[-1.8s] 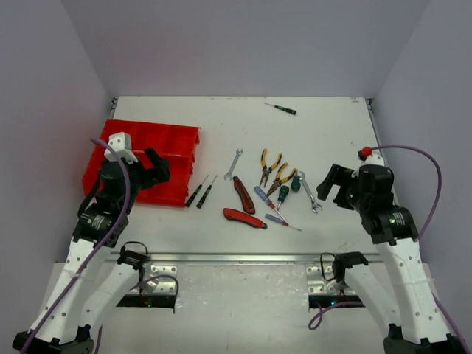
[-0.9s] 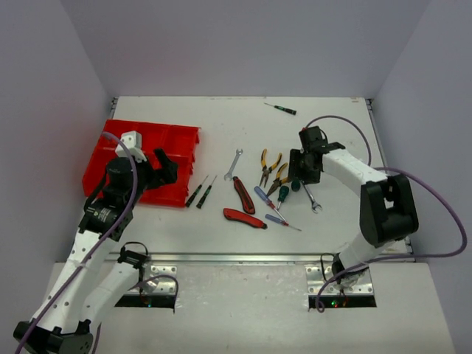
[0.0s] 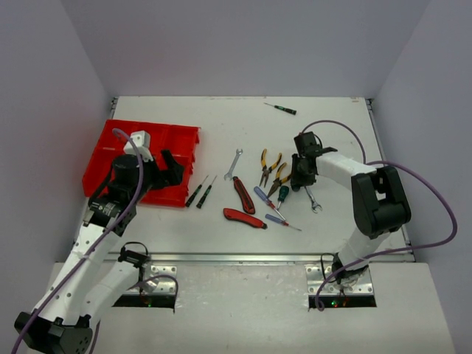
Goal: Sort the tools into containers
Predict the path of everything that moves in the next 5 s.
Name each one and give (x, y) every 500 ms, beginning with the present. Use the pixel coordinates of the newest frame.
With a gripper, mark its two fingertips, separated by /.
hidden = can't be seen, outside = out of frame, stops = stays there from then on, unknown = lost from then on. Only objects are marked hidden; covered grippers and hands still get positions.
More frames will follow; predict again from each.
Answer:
stubby green screwdriver: (296, 182) (275, 177) (259, 173) (237, 157) (197, 120) hidden hidden (122, 145) (122, 145) hidden hidden
left gripper: (164, 150)/(182, 167) (203, 148)/(229, 168) (238, 153)/(263, 169) (236, 152)/(242, 152) (183, 115)/(193, 115) (144, 115)/(170, 117) (105, 114)/(146, 118) (98, 96)/(132, 113) (117, 127)/(143, 143) (141, 143)/(164, 160) (197, 162)/(215, 171)
right gripper: (292, 185)/(300, 185) (274, 180)/(280, 184) (260, 177)/(265, 184) (263, 180)/(270, 189) (272, 187)/(284, 200) (273, 196)/(285, 208) (275, 204)/(286, 216) (279, 200)/(293, 205) (279, 197)/(290, 199) (281, 201)/(289, 202) (271, 203)/(279, 205)

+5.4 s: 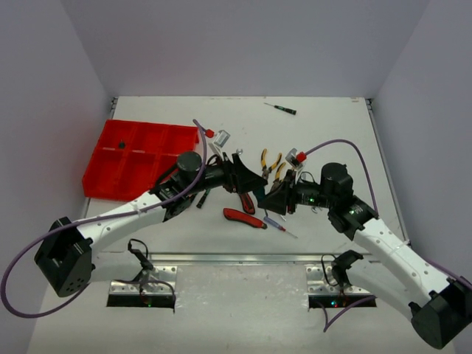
stubby green screwdriver: (260, 197) (262, 196) (250, 166) hidden hidden (125, 136) (120, 139) hidden hidden (119, 139) (119, 139)
large blue and red screwdriver: (267, 201) (267, 201) (267, 201) (267, 201) (267, 201) (267, 201) (267, 201) (267, 199) (259, 192) (249, 187) (239, 175)
left gripper: (254, 184)/(267, 181) (264, 190)/(271, 187) (251, 159)/(258, 154) (124, 108)/(131, 108) (96, 111)/(124, 109) (85, 116)/(135, 113) (91, 66)/(126, 84) (127, 127)/(166, 137) (175, 148)/(210, 166) (226, 165)/(248, 178) (239, 167)/(248, 165)
right gripper: (258, 204)/(266, 207) (257, 201)/(265, 206) (257, 200)/(280, 213) (268, 204)/(285, 217) (270, 203)/(284, 214) (270, 201)/(282, 210) (270, 199)/(284, 198) (268, 206)/(276, 204) (260, 202)/(266, 203) (251, 198)/(258, 203) (252, 200)/(264, 207)

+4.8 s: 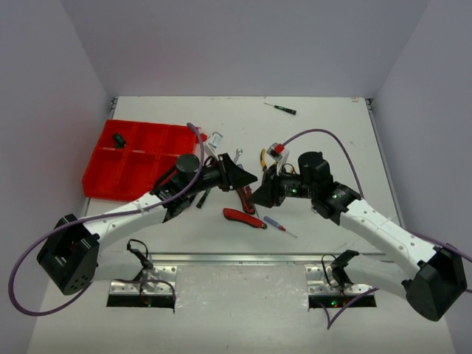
large blue and red screwdriver: (247, 187) (221, 150) (175, 112) (143, 106) (142, 123) (146, 131) (151, 139) stops
small blue and red screwdriver: (278, 226) (278, 226) (278, 226) (278, 226) (278, 226) (278, 226) (278, 226) (271, 221) (260, 214) (249, 208) (221, 185)
left gripper: (249, 179)/(257, 178) (219, 142)/(227, 138) (173, 106)/(180, 102) (140, 99)/(149, 97) (138, 118)/(147, 119) (126, 111)/(145, 116) (113, 103)/(142, 111) (133, 114)/(165, 128) (170, 135)/(202, 154) (206, 157)/(239, 181) (218, 173)/(229, 171)
right gripper: (249, 199)/(258, 204) (259, 202)/(276, 213) (271, 203)/(283, 216) (271, 205)/(284, 218) (270, 208)/(283, 220) (271, 217)/(284, 221) (273, 227)/(285, 223) (267, 226)/(278, 222) (258, 220)/(267, 219) (249, 213)/(255, 216) (249, 211)/(256, 217)

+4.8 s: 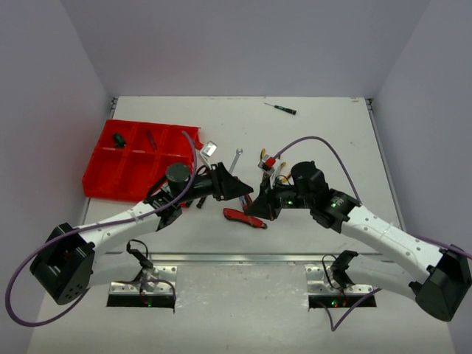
small blue and red screwdriver: (246, 206) (185, 154) (140, 120) (140, 130) (144, 138) (145, 139) (145, 139) (145, 139) (145, 139) (145, 139) hidden
red utility knife: (244, 218) (244, 218) (244, 218) (244, 218) (244, 218) (244, 218) (243, 217) (238, 211) (229, 199) (220, 173) (184, 135)
left gripper: (242, 191)/(253, 190) (181, 146)/(192, 142) (136, 114)/(147, 108) (130, 122)/(155, 119) (144, 72)/(165, 100) (137, 141)/(165, 151) (154, 154)/(179, 168) (161, 165)/(198, 178) (204, 185)/(223, 189) (214, 171)/(225, 167) (180, 132)/(190, 128)
right gripper: (246, 212)/(251, 215) (254, 211)/(263, 220) (262, 213)/(273, 225) (265, 217)/(275, 228) (265, 217)/(272, 227) (251, 222)/(263, 216) (243, 220)/(250, 227) (241, 218)/(251, 218) (232, 211)/(246, 218) (230, 208)/(247, 220) (245, 215)/(259, 228)

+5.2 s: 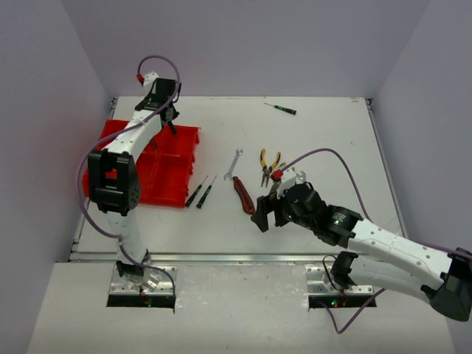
red utility knife: (169, 122) (184, 137) (182, 141) (180, 142) stops
red and black utility knife: (244, 195) (244, 195) (244, 195) (244, 195) (240, 186) (236, 182) (195, 129) (173, 125) (183, 139) stops
left gripper: (165, 119)/(176, 115) (171, 126)/(192, 122) (175, 85)/(192, 114) (153, 133)/(180, 145) (195, 153)/(228, 173) (230, 178)/(240, 175) (187, 124)/(195, 119) (167, 116)/(177, 113) (172, 133)/(199, 128) (164, 144)/(189, 145) (156, 154)/(178, 163)
right gripper: (251, 218)/(264, 232) (253, 223)/(263, 235) (242, 215)/(256, 210) (243, 208)/(252, 206) (243, 204)/(253, 209) (241, 205)/(258, 215) (251, 198)/(264, 215) (262, 204)/(272, 221) (260, 207)/(269, 223) (237, 205)/(248, 214) (215, 203)/(226, 205)

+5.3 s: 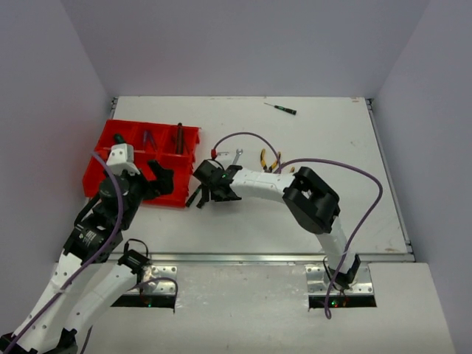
black and green precision screwdriver: (206, 193) (206, 193) (207, 195) (213, 198) (227, 206) (231, 209) (232, 208) (226, 214) (209, 197) (181, 179) (156, 174)
left gripper: (151, 160)/(173, 172) (153, 163)/(177, 173) (155, 163)/(179, 173) (157, 162)/(180, 173) (159, 161)/(181, 173) (160, 161)/(183, 174) (183, 179)/(212, 200) (211, 200)/(222, 204) (202, 189)/(208, 186) (176, 175)/(182, 171) (151, 172)/(159, 170)
right gripper: (203, 202)/(215, 200) (200, 203)/(210, 201) (200, 202)/(208, 201) (205, 203)/(211, 204) (218, 209)/(225, 210) (226, 212)/(234, 211) (228, 207)/(236, 213) (222, 212)/(230, 217) (221, 214)/(234, 223) (228, 216)/(244, 230) (237, 218)/(253, 233)

